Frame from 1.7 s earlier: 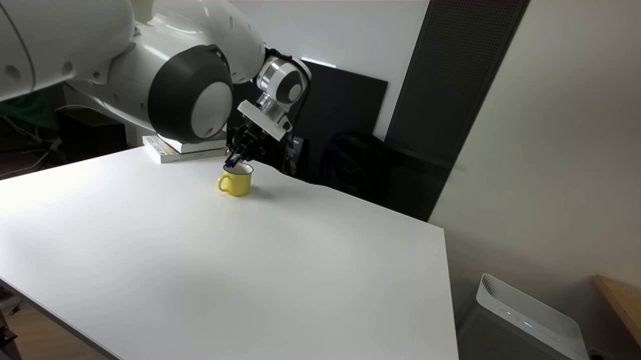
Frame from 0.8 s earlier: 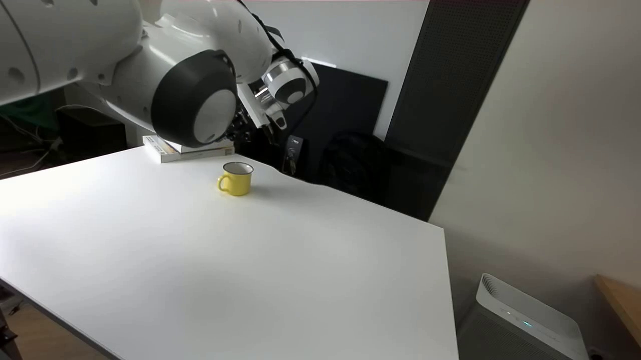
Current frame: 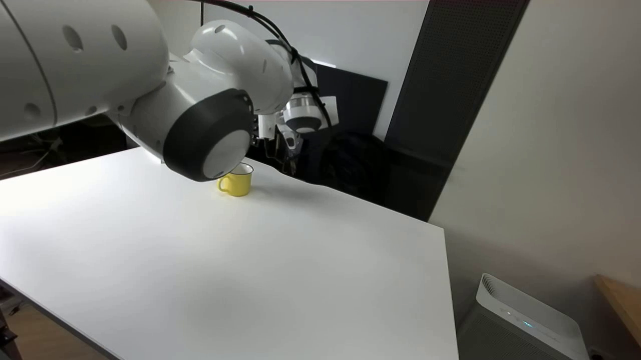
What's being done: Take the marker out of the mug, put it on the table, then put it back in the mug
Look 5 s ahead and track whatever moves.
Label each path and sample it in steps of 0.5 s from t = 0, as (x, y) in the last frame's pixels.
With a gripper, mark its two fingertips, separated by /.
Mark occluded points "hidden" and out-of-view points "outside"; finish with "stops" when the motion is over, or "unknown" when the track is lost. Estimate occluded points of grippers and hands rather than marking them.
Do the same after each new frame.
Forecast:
gripper: (232, 134)/(231, 129) (231, 134)/(231, 129) (229, 138)/(230, 133) (222, 144)/(223, 139) (213, 144)/(213, 139) (214, 141)/(215, 135) (211, 145)/(212, 139) (214, 146)/(215, 140) (214, 147)/(215, 141) (220, 147)/(221, 142) (224, 150)/(225, 144)

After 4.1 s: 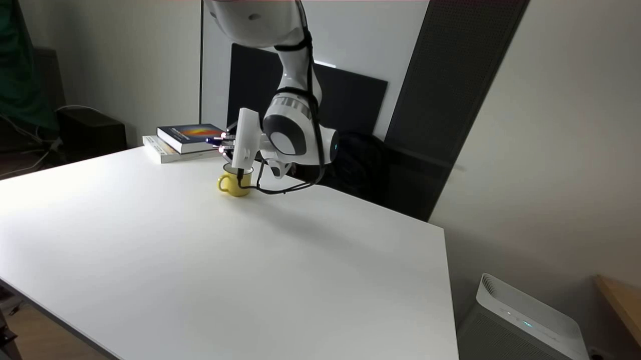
blue marker: (222, 143) (227, 145) (232, 147) (232, 152) (230, 154) (228, 156) (230, 158) (231, 163) (233, 171) stops
gripper: (215, 147)/(216, 141) (222, 148)/(222, 142) (225, 151)/(225, 145) (225, 157)/(226, 151) (219, 158)/(220, 153) (220, 160)/(221, 155) (221, 162)/(222, 157) (222, 164)/(223, 158) (223, 171)/(226, 151) (216, 179)/(213, 152) (211, 173)/(195, 149)

